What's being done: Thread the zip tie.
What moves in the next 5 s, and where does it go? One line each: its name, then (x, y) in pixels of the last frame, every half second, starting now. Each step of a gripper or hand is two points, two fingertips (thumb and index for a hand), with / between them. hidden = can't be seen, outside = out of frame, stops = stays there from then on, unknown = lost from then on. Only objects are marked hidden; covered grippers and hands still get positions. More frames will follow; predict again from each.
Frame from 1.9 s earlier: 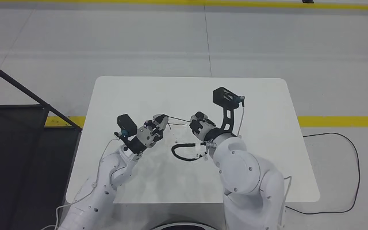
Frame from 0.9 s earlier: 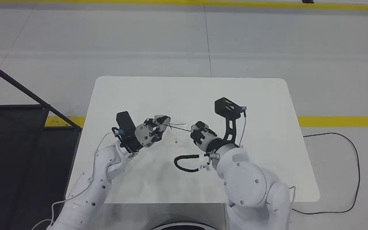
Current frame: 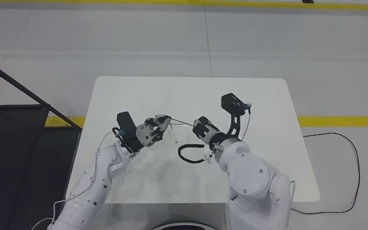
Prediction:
robot's left gripper: (171, 116)/(171, 116) (171, 116)/(171, 116) (171, 116)/(171, 116) (171, 116)/(171, 116) (171, 116)/(171, 116) (162, 112)/(162, 112) (164, 115)/(165, 115) stops

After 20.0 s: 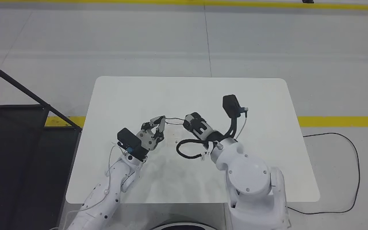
black zip tie: (177, 118) (177, 116) (175, 117) (173, 119) (172, 122) (170, 124) (171, 125) (167, 130) (164, 128) (162, 124) (168, 128)
robot's right gripper: (187, 116)/(187, 116) (187, 115)/(187, 115) (186, 116)/(186, 117) (184, 119)/(184, 119) (182, 124)/(182, 124) (182, 123)/(182, 123) (182, 123)/(182, 123) (179, 120)/(195, 126) (184, 124)/(212, 136) (184, 130)/(205, 134) (187, 138)/(204, 136)

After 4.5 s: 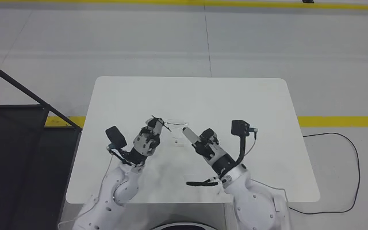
black zip tie: (162, 124) (168, 128) (175, 133) (177, 133) (177, 133) (177, 131) (176, 126) (174, 139) (174, 145) (179, 147) (177, 149)
robot's left gripper: (161, 118)/(161, 118) (166, 120)/(167, 120) (173, 124)/(173, 124) (177, 127)/(177, 127) (178, 128)/(178, 128) (176, 125)/(178, 129) (171, 125)/(175, 133) (164, 123)/(160, 129) (168, 132)/(153, 137) (169, 138)/(139, 134) (173, 145)/(153, 141)
robot's right gripper: (184, 130)/(205, 134) (187, 138)/(204, 136) (180, 147)/(194, 138) (180, 142)/(185, 138) (182, 139)/(183, 139) (185, 138)/(185, 138) (188, 136)/(188, 136) (184, 146)/(184, 146) (185, 150)/(184, 150) (190, 153)/(190, 153) (186, 153)/(186, 153)

